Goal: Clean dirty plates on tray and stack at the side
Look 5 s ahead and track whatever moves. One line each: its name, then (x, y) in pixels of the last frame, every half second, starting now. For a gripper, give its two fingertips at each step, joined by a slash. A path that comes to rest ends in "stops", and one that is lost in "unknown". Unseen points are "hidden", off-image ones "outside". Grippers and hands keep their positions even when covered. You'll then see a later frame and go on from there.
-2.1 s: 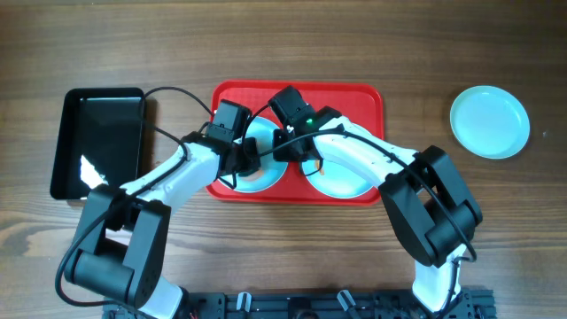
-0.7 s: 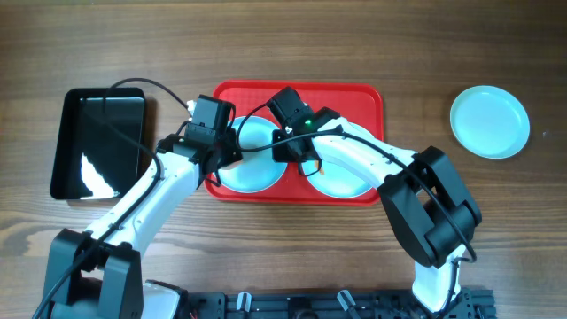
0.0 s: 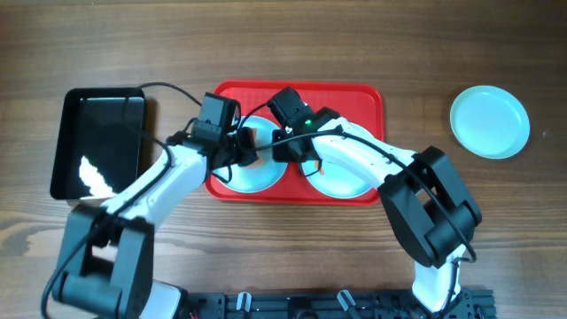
light blue plate: (251, 154) (250, 154) (249, 154) (248, 154) (249, 154) (250, 154) (250, 154) (248, 154) (246, 154) (250, 154) (268, 129)
orange sponge: (252, 149) (257, 153) (237, 156) (226, 155) (228, 149) (251, 155) (257, 166) (243, 171) (232, 162) (227, 158) (226, 161)
robot's left gripper: (248, 146)/(248, 146) (257, 150)/(257, 150) (224, 146)/(224, 146) (211, 159)/(211, 159) (205, 144)/(205, 144) (253, 153)/(253, 152) (257, 162)/(257, 162) (235, 163)/(235, 163) (209, 159)/(209, 159) (212, 143)/(212, 143) (227, 166)/(227, 166)
robot's right gripper: (286, 151)/(286, 151) (286, 151)/(286, 151) (285, 151)/(285, 151) (284, 152)/(285, 152) (286, 151)/(287, 151) (286, 151)/(287, 151) (287, 151)/(287, 151) (285, 152)/(285, 152) (283, 153)/(283, 153) (286, 151)/(286, 151) (283, 139)/(283, 139)

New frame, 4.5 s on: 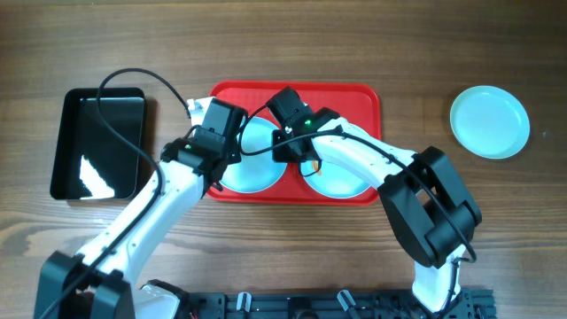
light blue plate: (250, 154) (268, 129) (287, 103) (306, 78) (315, 58) (323, 58) (327, 65) (330, 73) (396, 70) (506, 93) (499, 111)
robot's left gripper: (212, 143)/(212, 143) (227, 166)/(227, 166) (214, 168)/(214, 168) (218, 163)/(219, 163) stops
robot's right gripper: (286, 151)/(286, 151) (283, 139)/(283, 139) (305, 87)/(306, 87) (329, 71)/(329, 71) (334, 48)/(334, 48) (338, 48)/(338, 48) (342, 56)/(343, 56) (352, 80)/(352, 80) (444, 70)/(444, 70) (541, 121)/(541, 121) (529, 140)/(530, 140)

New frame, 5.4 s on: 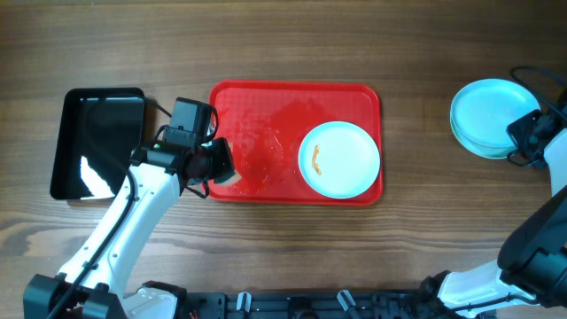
light blue plate with orange smear: (339, 159) (339, 159) (339, 159) (339, 159) (339, 159) (332, 153) (308, 150) (283, 153) (281, 151) (279, 147) (277, 142)
robot's right gripper: (525, 141)/(525, 141) (520, 136)/(527, 146) (466, 81)/(477, 104) (352, 116)/(380, 120) (355, 126)/(377, 123) (356, 140)/(370, 136) (350, 139)/(350, 139) (311, 146)/(326, 144) (315, 154)/(331, 155) (317, 167)/(320, 168) (316, 149)/(318, 150)

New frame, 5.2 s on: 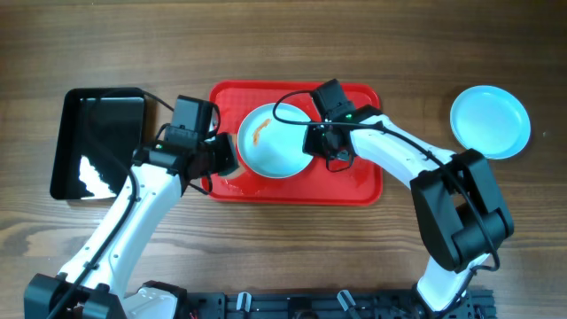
light blue plate with orange smear: (276, 140) (273, 147) (271, 152) (268, 155) (263, 154) stops
orange sponge: (234, 160) (256, 156) (254, 158) (252, 153) (262, 156) (265, 163) (256, 163) (246, 159) (257, 152) (275, 147) (272, 146)
robot's left gripper: (227, 154)/(227, 154) (253, 153)/(253, 153) (248, 150)/(248, 150) (249, 146)/(250, 146) (259, 153)/(260, 153) (265, 155)/(265, 155) (254, 156)/(254, 156) (228, 151)/(228, 151) (236, 146)/(237, 146) (273, 143)/(273, 143) (273, 140)/(273, 140)
robot's right gripper: (313, 148)/(313, 149) (310, 149)/(310, 149) (307, 142)/(307, 142) (302, 141)/(302, 141) (297, 144)/(297, 144) stops

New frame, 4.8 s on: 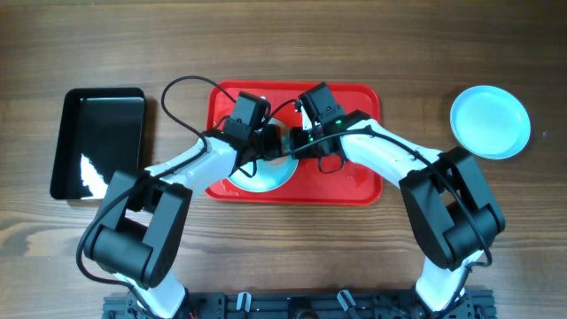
orange sponge: (280, 146) (260, 145) (239, 149) (251, 156) (262, 163) (249, 171) (249, 160) (249, 149) (249, 139) (247, 137) (239, 140)
robot's left gripper: (276, 141)/(276, 141) (255, 139)/(255, 139) (231, 146)/(231, 146) (247, 141)/(247, 141) (269, 155)/(269, 155) (243, 163)/(244, 163) (225, 140)/(225, 140) (227, 119)/(227, 119) (243, 126)/(243, 126) (243, 122)/(243, 122) (227, 129)/(227, 129)

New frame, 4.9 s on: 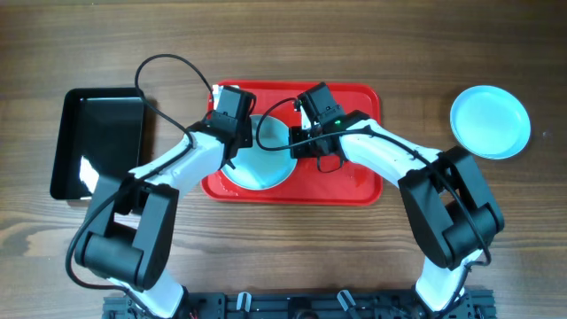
light blue plate with orange smear: (258, 152) (255, 156) (259, 158) (262, 160) (258, 158) (251, 156) (257, 152) (267, 149) (304, 122) (346, 91) (356, 81)
orange sponge: (240, 137) (233, 152) (242, 161) (251, 171) (242, 167) (229, 161) (224, 160) (220, 161) (219, 163) (235, 160) (240, 159)
robot's left gripper: (230, 126)/(230, 126) (223, 144)/(223, 144) (237, 158)/(237, 158) (254, 168)/(254, 168) (232, 161)/(232, 161) (213, 154)/(213, 154) (195, 139)/(195, 139) (209, 143)/(209, 143) (207, 157)/(207, 157) (234, 151)/(234, 151) (238, 152)/(239, 152)
robot's right gripper: (295, 146)/(295, 146) (292, 148)/(293, 148) (296, 147)/(296, 147) (297, 146)/(297, 146) (293, 148)/(294, 148) (288, 150)/(288, 150) (296, 145)/(296, 145) (297, 145)/(297, 145) (344, 114)/(344, 114) (386, 86)/(387, 86) (379, 76)/(379, 76)

